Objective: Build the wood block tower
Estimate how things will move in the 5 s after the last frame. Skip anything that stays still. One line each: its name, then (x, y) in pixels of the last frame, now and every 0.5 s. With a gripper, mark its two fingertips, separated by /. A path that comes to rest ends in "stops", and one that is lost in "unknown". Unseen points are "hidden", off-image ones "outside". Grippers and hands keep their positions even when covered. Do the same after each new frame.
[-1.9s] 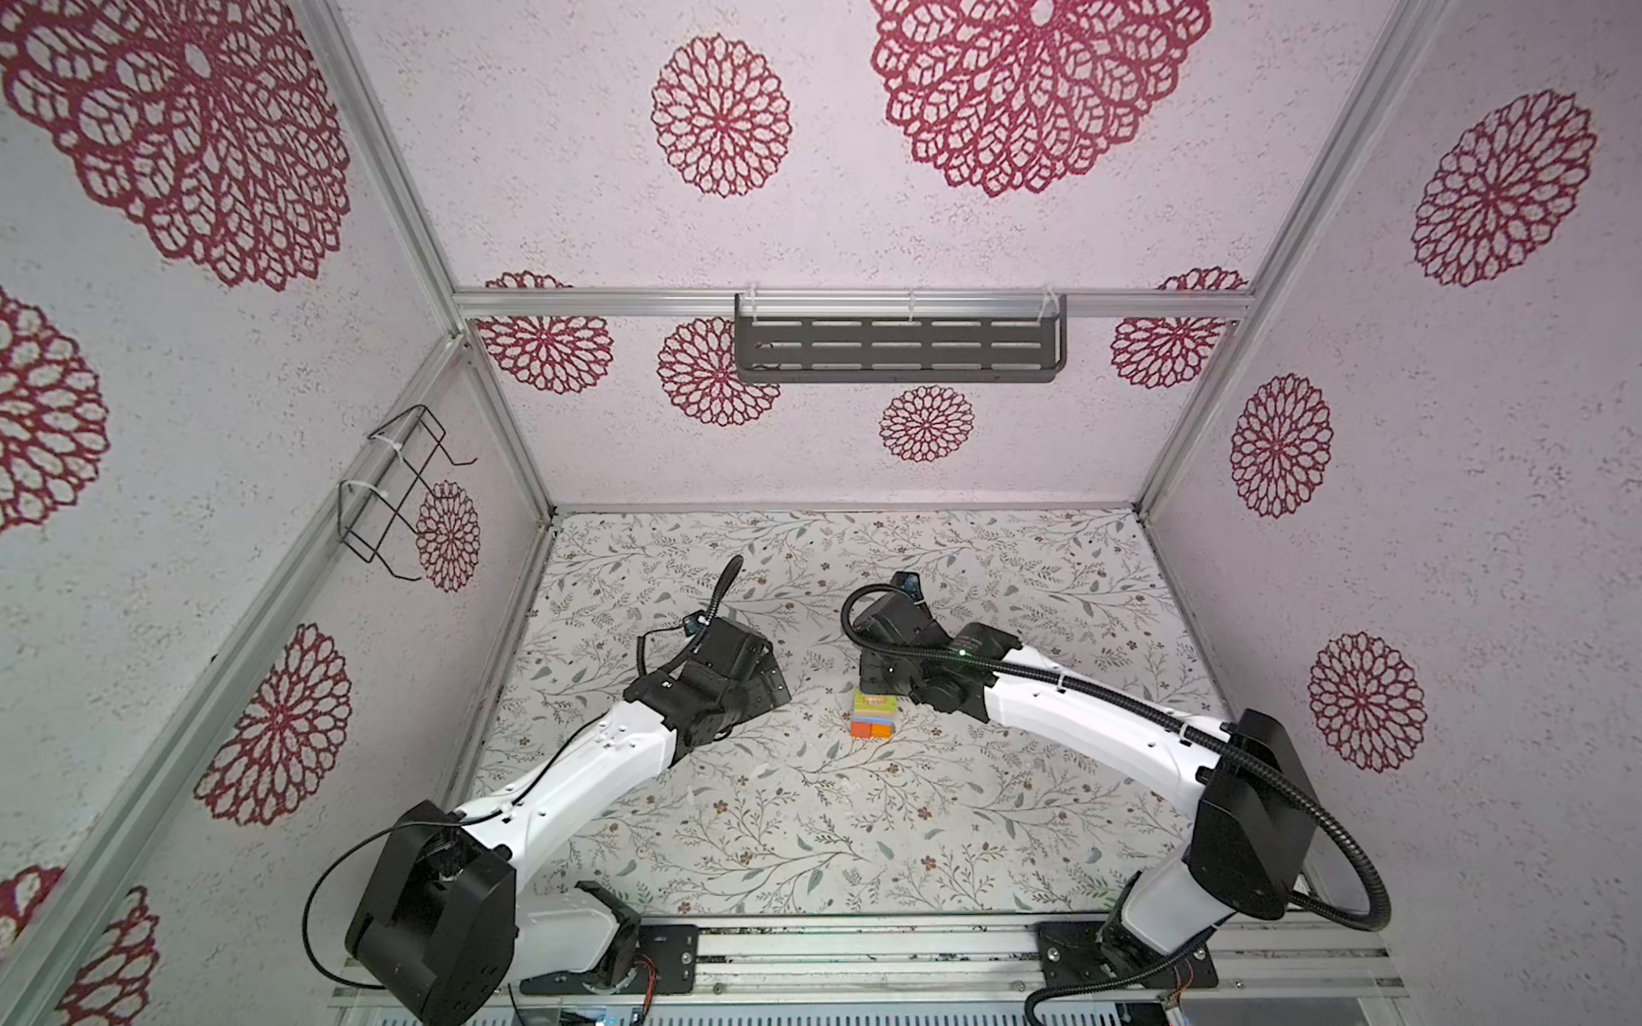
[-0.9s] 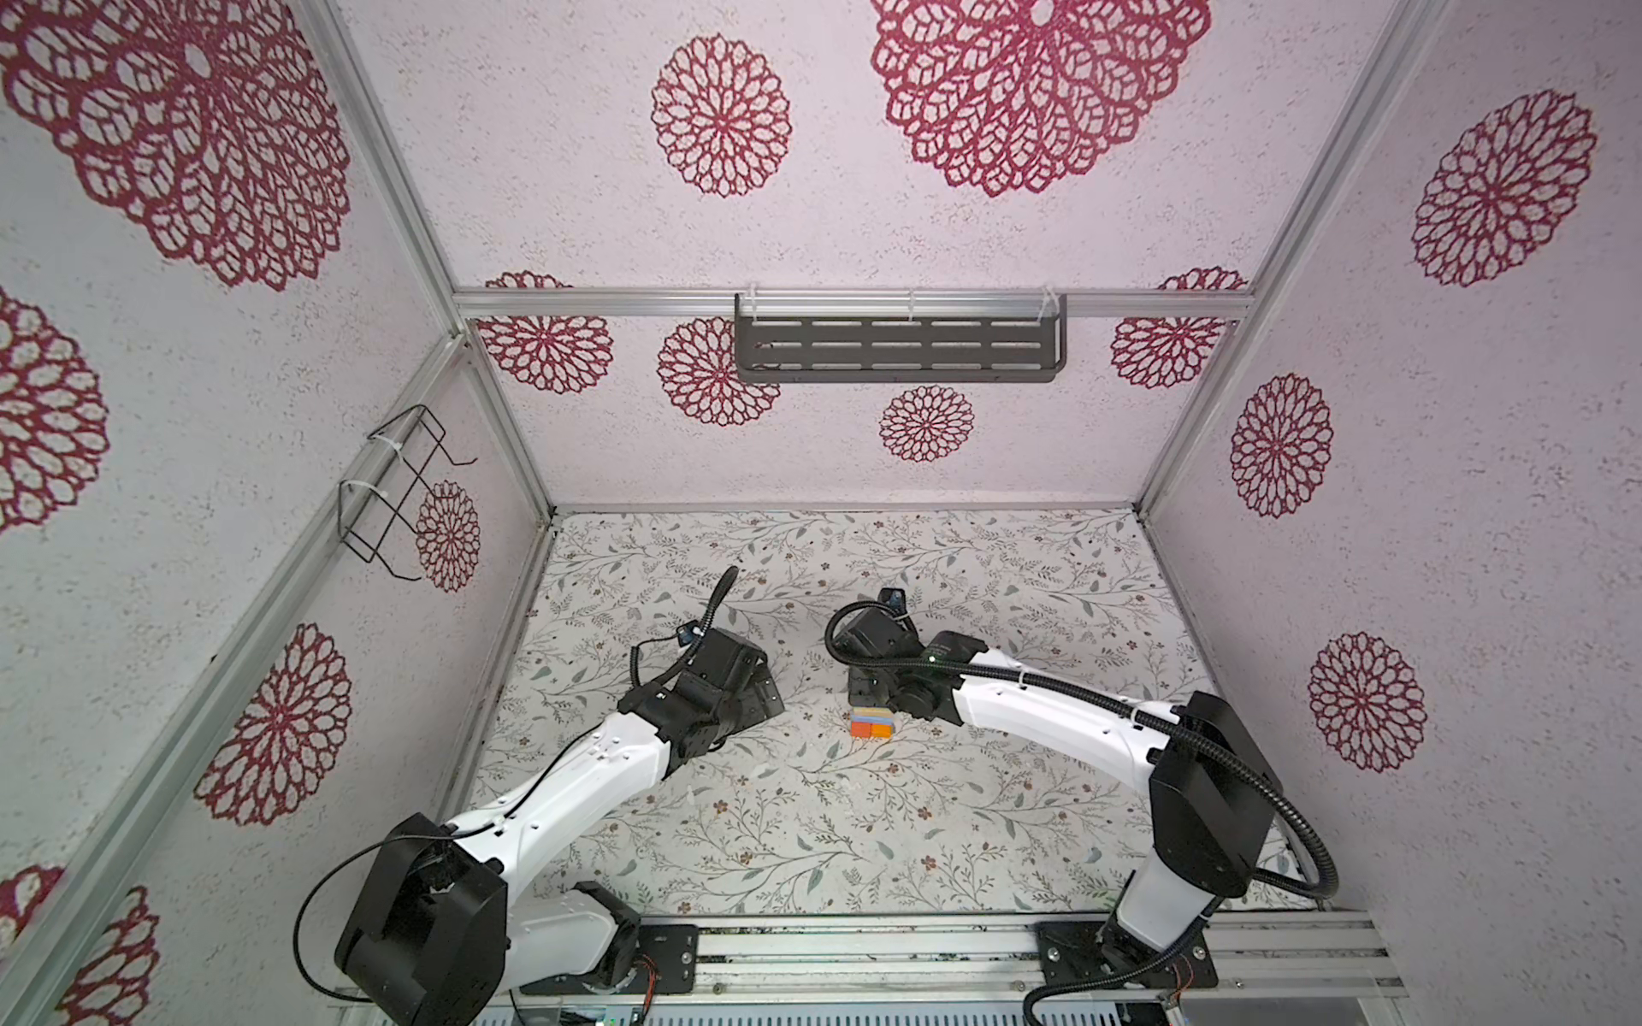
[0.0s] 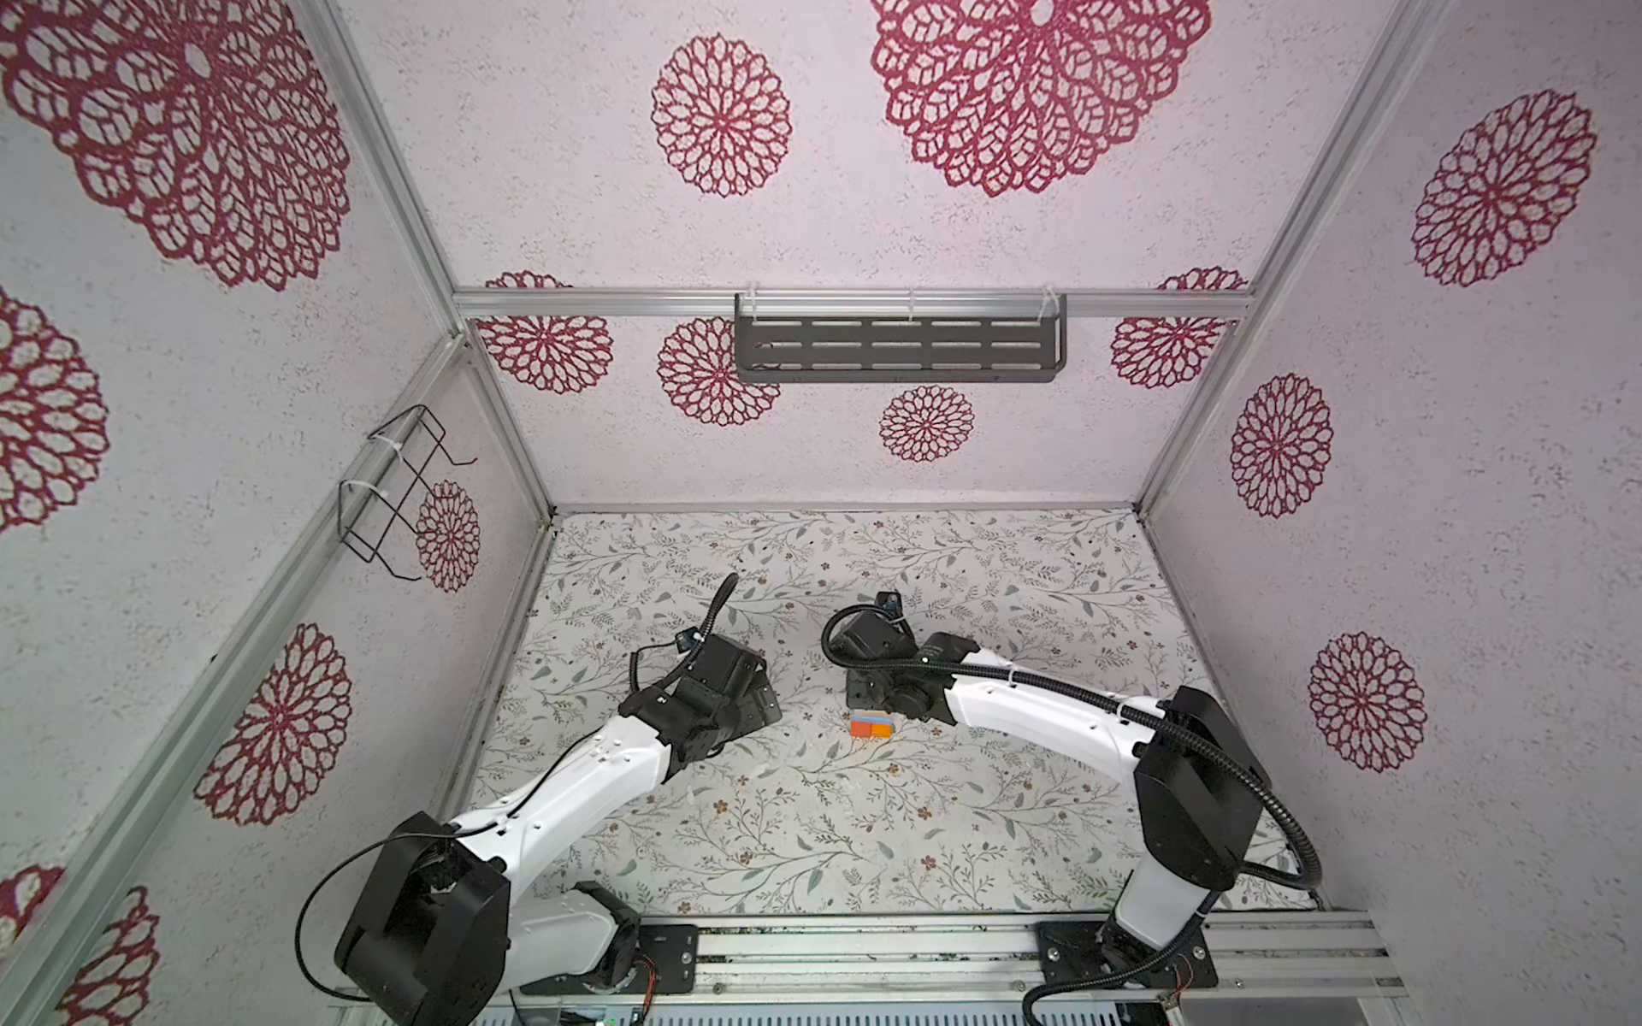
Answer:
robot's left gripper: (707, 724)/(767, 697) (706, 724)/(766, 697) (705, 723)/(765, 697) (702, 723)/(763, 697) (671, 722)/(734, 695) (692, 726)/(730, 711) (705, 717)/(740, 704) (713, 711)/(750, 697) (720, 703)/(754, 690) (734, 694)/(766, 683) (734, 697)/(765, 688)
robot's right gripper: (861, 680)/(887, 681) (864, 679)/(885, 680) (865, 679)/(884, 680) (857, 679)/(893, 680) (876, 648)/(929, 651) (939, 630)/(1000, 641) (944, 633)/(1001, 643) (950, 638)/(1007, 647) stops

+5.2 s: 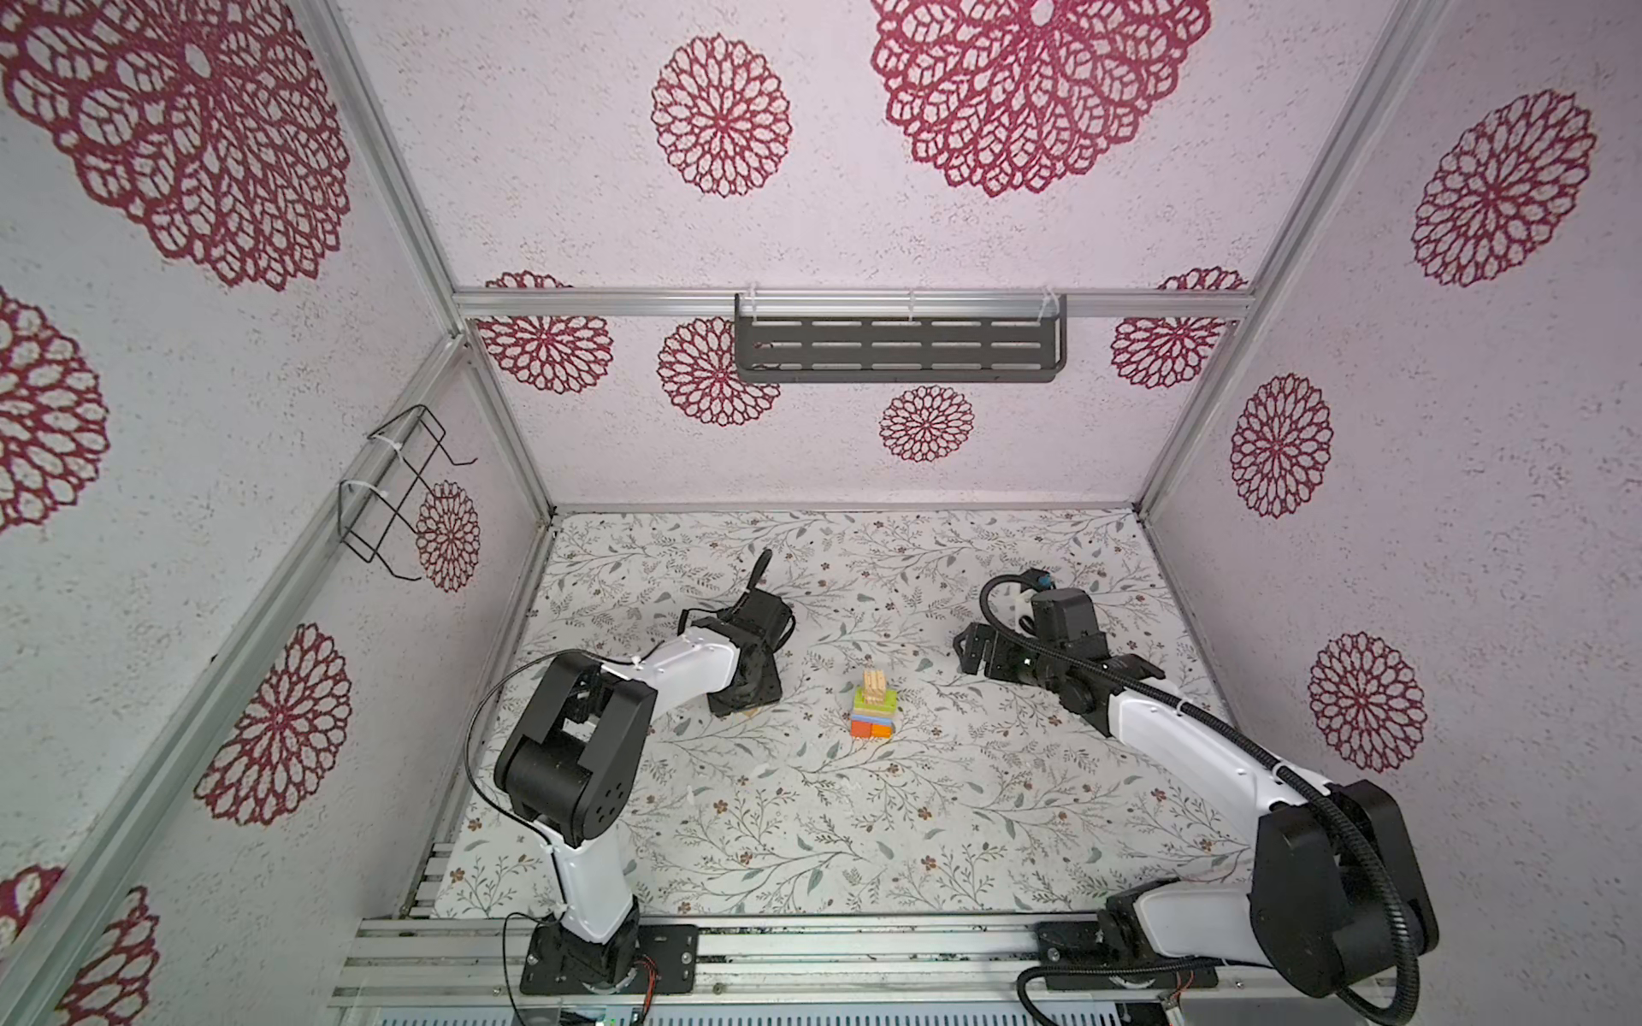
robot's left gripper: (732, 701)/(763, 694) (741, 704)/(771, 698) (739, 706)/(780, 701) (737, 699)/(780, 698) (725, 705)/(770, 706) (721, 709)/(761, 711) (719, 702)/(755, 701) (728, 700)/(760, 698) (733, 704)/(757, 702) (732, 706)/(752, 704) (778, 667)/(800, 665)

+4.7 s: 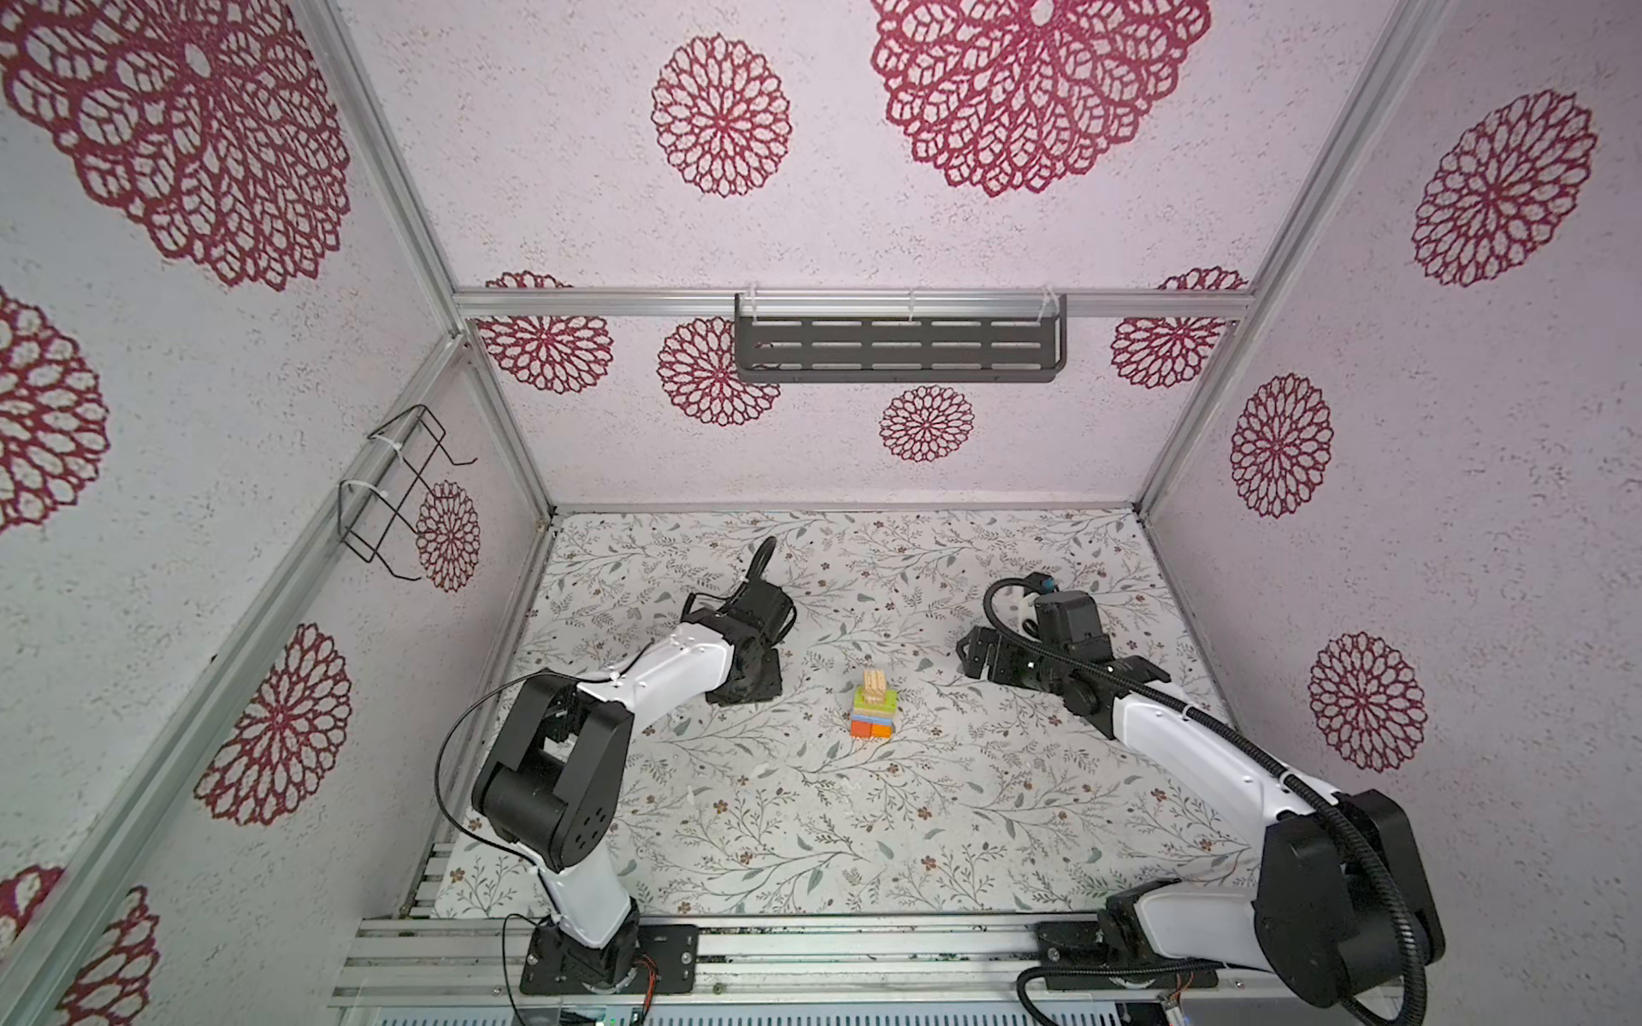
robot's left gripper: (740, 692)/(760, 690) (809, 657)/(832, 656) (838, 671)/(862, 669) (857, 673)/(880, 671) (864, 682)/(887, 680) (865, 676)/(889, 675) (866, 675)/(890, 674) (862, 674)/(890, 673) (847, 673)/(894, 672) (776, 658)/(846, 649) (669, 700)/(732, 670)
robot's right gripper: (959, 647)/(1015, 658) (987, 654)/(1043, 671) (993, 661)/(1047, 680) (995, 664)/(1048, 685) (994, 666)/(1046, 686) (994, 666)/(1046, 686) (994, 665)/(1046, 686) (993, 665)/(1045, 686) (992, 665)/(1043, 686) (992, 647)/(1045, 662) (862, 601)/(907, 588)

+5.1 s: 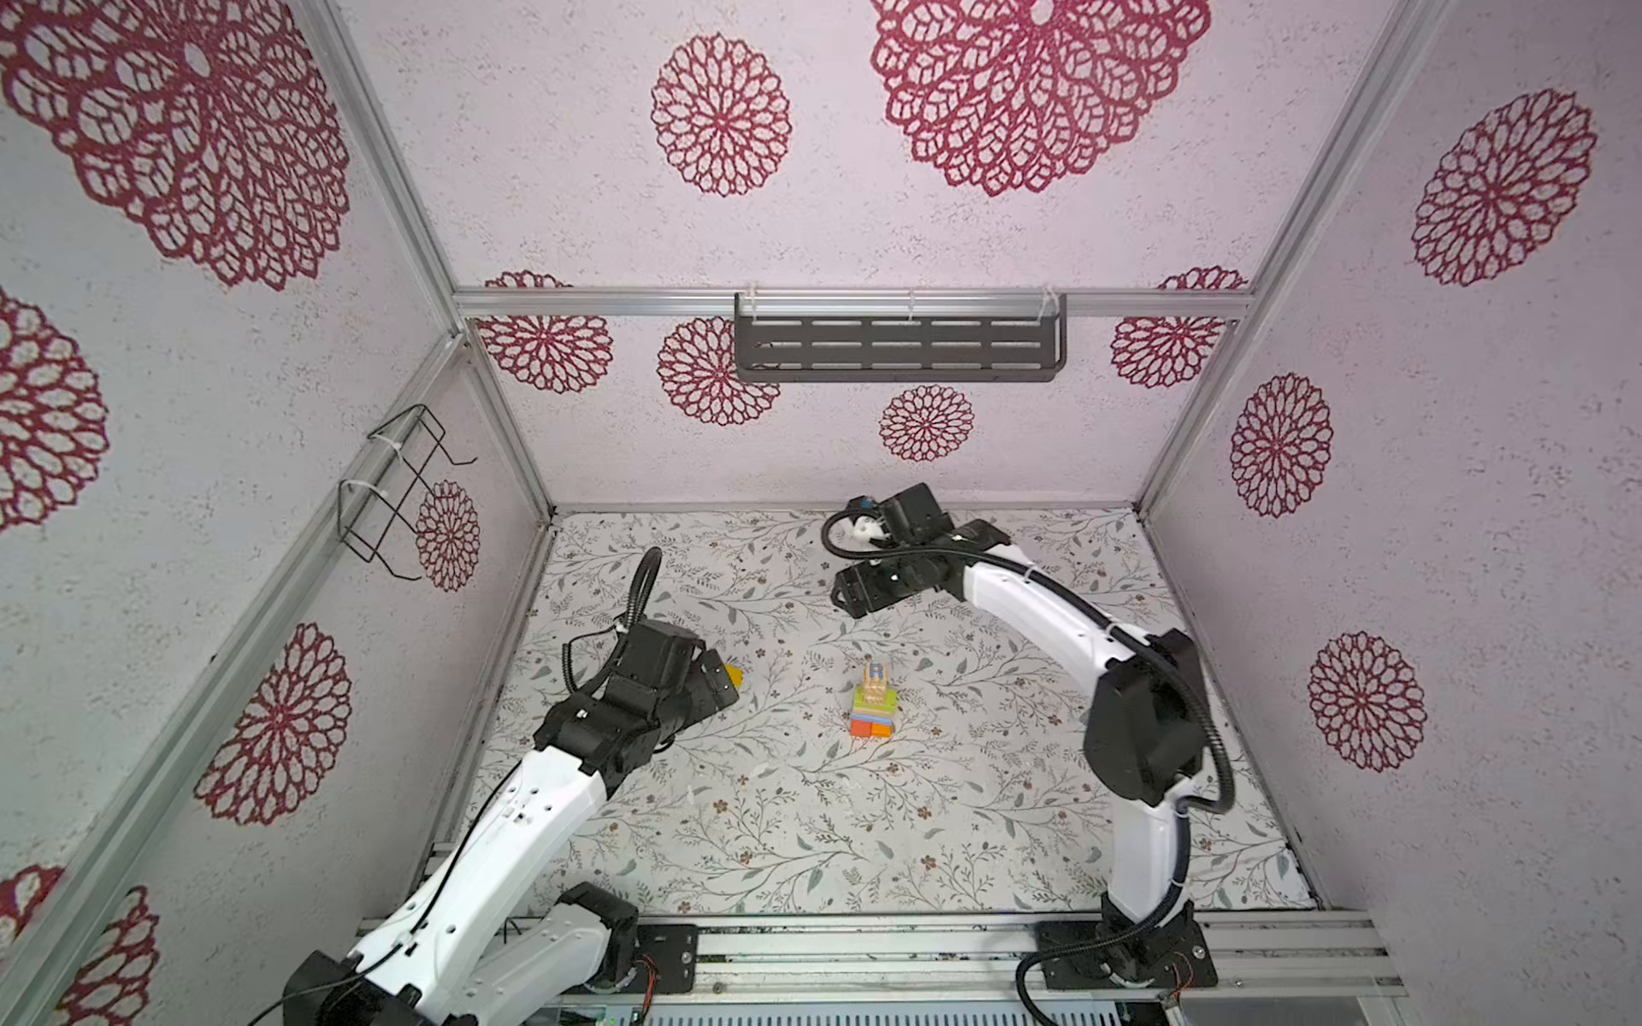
yellow block: (726, 677) (726, 677) (726, 677) hidden (721, 669) (721, 667) (777, 630) (831, 607) (870, 644) (877, 669) (877, 669)
robot's left gripper: (664, 706)/(726, 674) (655, 713)/(715, 683) (647, 721)/(707, 690) (647, 725)/(706, 693) (649, 730)/(707, 697) (648, 733)/(707, 699) (632, 701)/(699, 671) (656, 673)/(723, 647) (690, 664)/(752, 639) stops
robot's right gripper: (834, 600)/(875, 583) (747, 650)/(777, 619) (718, 681)/(745, 644) (712, 694)/(736, 660) (717, 680)/(728, 665) (718, 676)/(727, 663) (740, 615)/(753, 601) (835, 617)/(850, 605) (866, 656)/(881, 644) (873, 674)/(889, 663) (872, 669)/(889, 660)

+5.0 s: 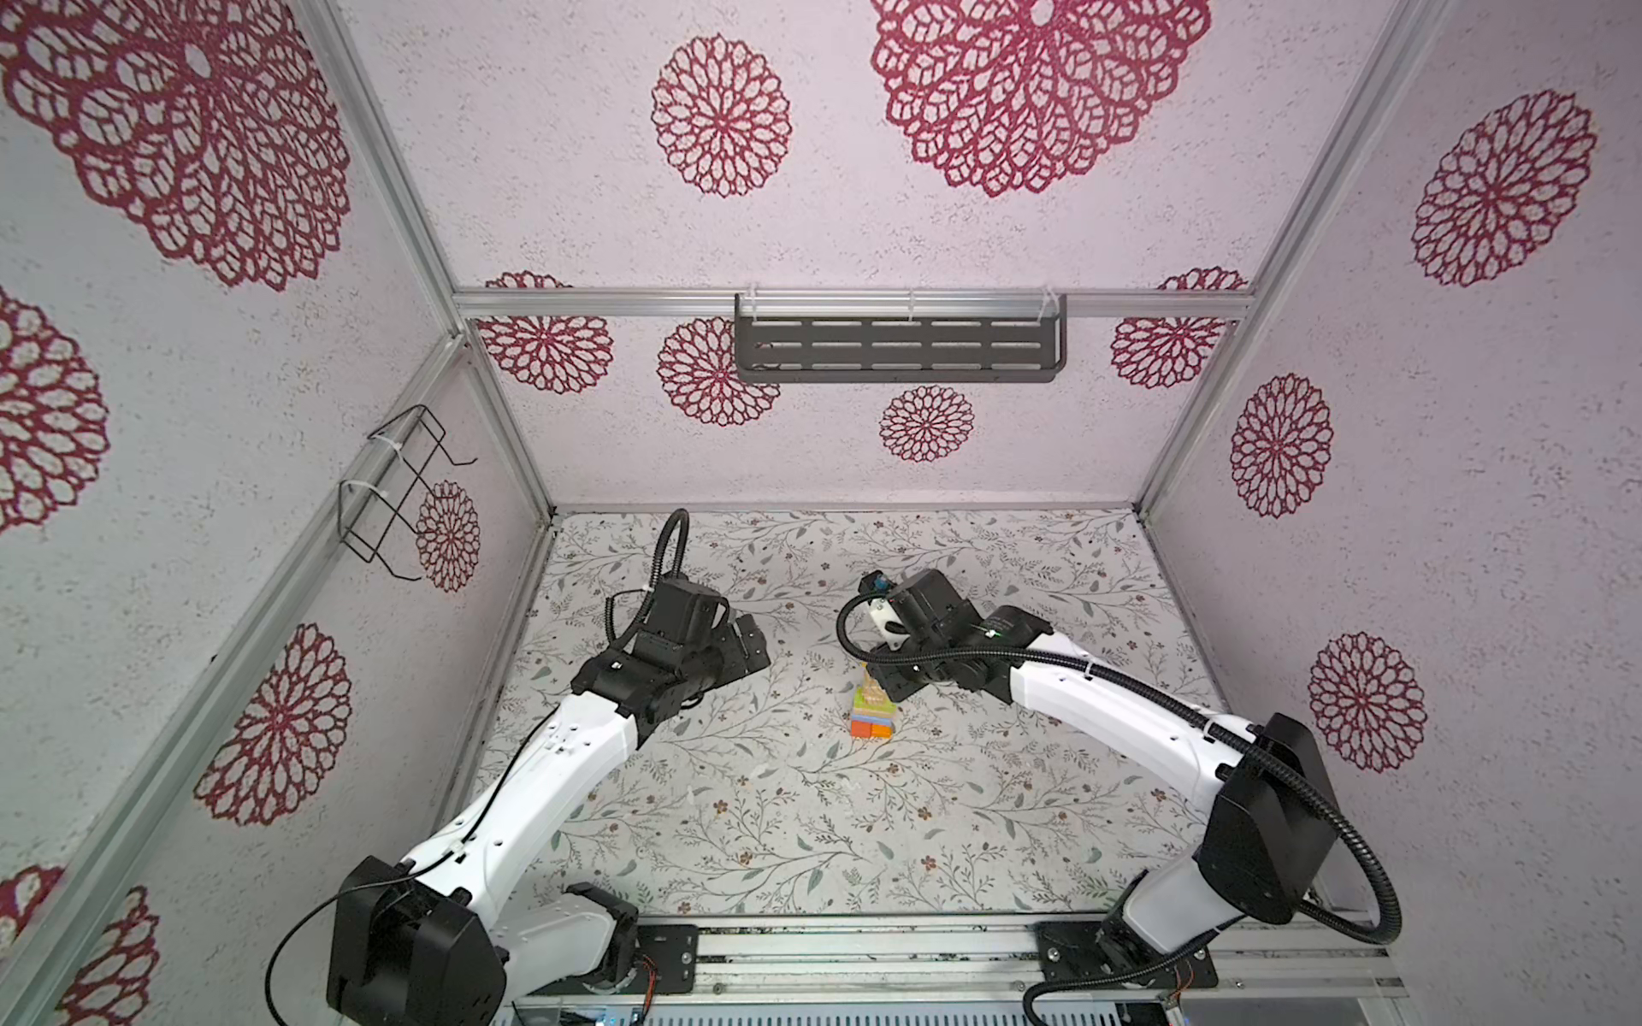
robot's left gripper: (703, 665)/(762, 639) (703, 665)/(762, 639) (702, 665)/(762, 639) (701, 665)/(761, 639) (699, 666)/(759, 640) (697, 667)/(757, 642) (692, 667)/(754, 642) (674, 658)/(737, 631) (640, 691)/(707, 662) (622, 673)/(687, 642) (566, 636)/(634, 606)
robot's right gripper: (872, 669)/(889, 660) (873, 669)/(889, 659) (872, 672)/(889, 662) (873, 671)/(889, 662) (871, 673)/(888, 664) (865, 672)/(890, 658) (863, 673)/(894, 655) (875, 637)/(916, 617) (976, 663)/(1041, 659) (1045, 681)/(1116, 693) (1061, 667)/(1134, 681)

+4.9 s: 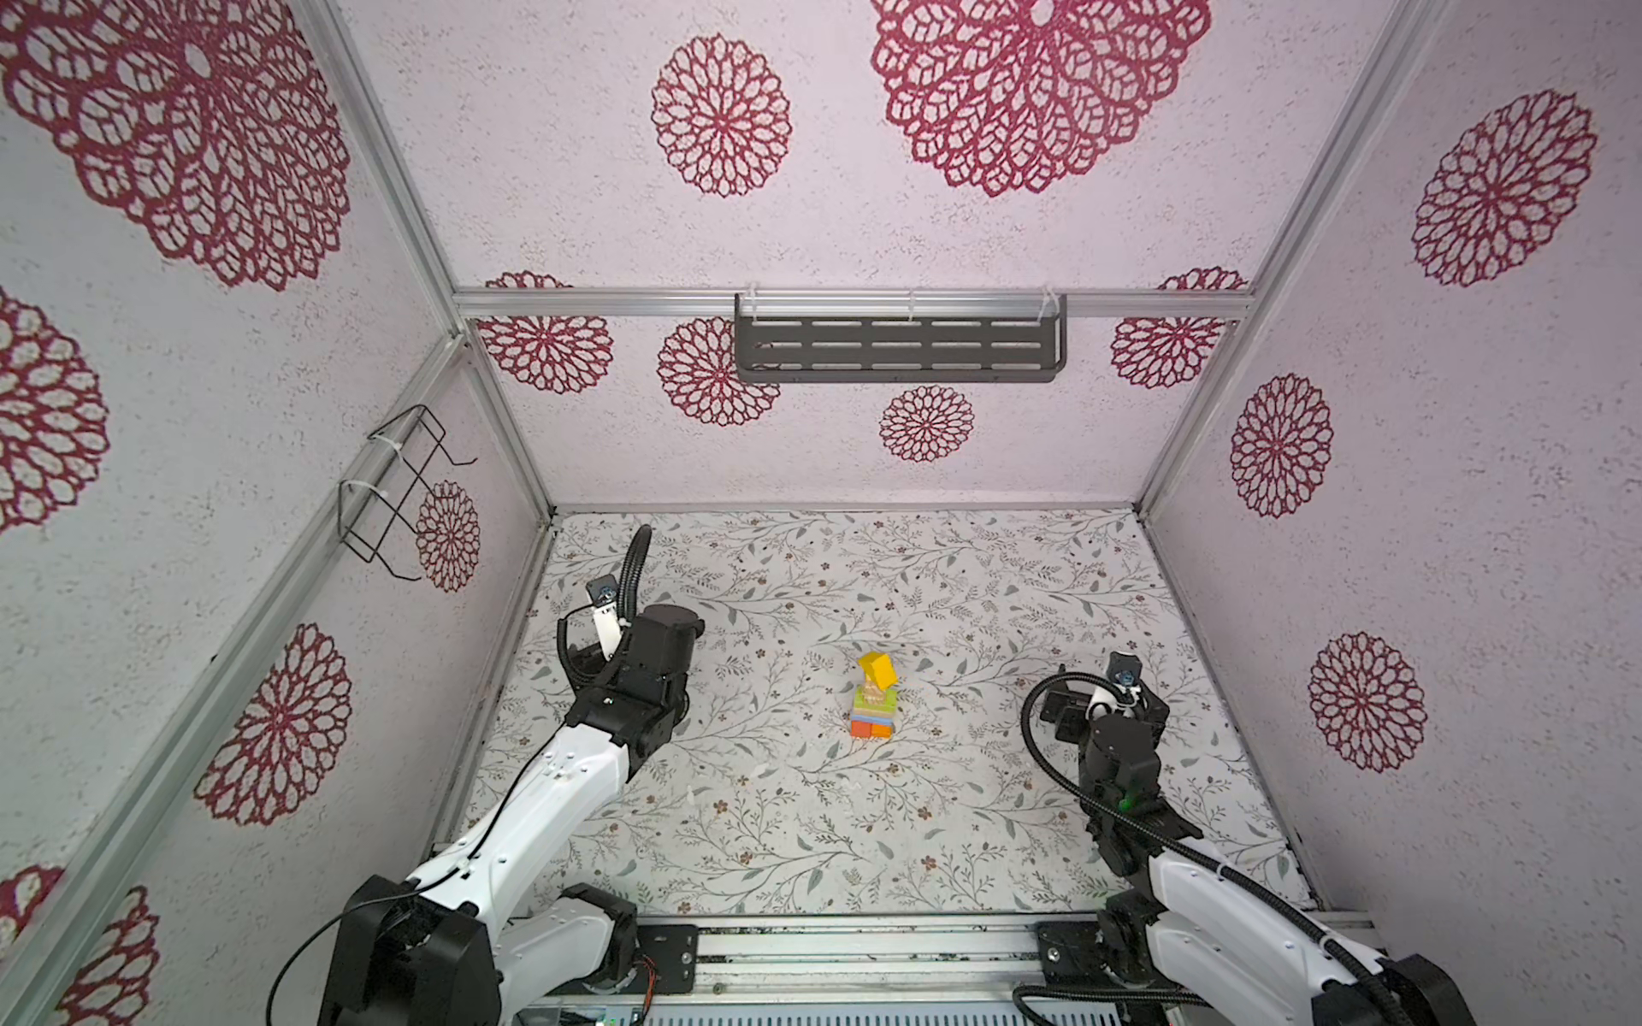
robot's left gripper: (576, 649)/(644, 619) (520, 675)/(587, 640) (530, 663)/(593, 635) (548, 651)/(611, 627) (558, 633)/(622, 616) (559, 635)/(622, 618) stops
robot's right gripper: (1061, 669)/(1134, 684) (1057, 676)/(1128, 682) (1101, 667)/(1176, 688) (1091, 671)/(1163, 692) (1069, 654)/(1138, 668) stops

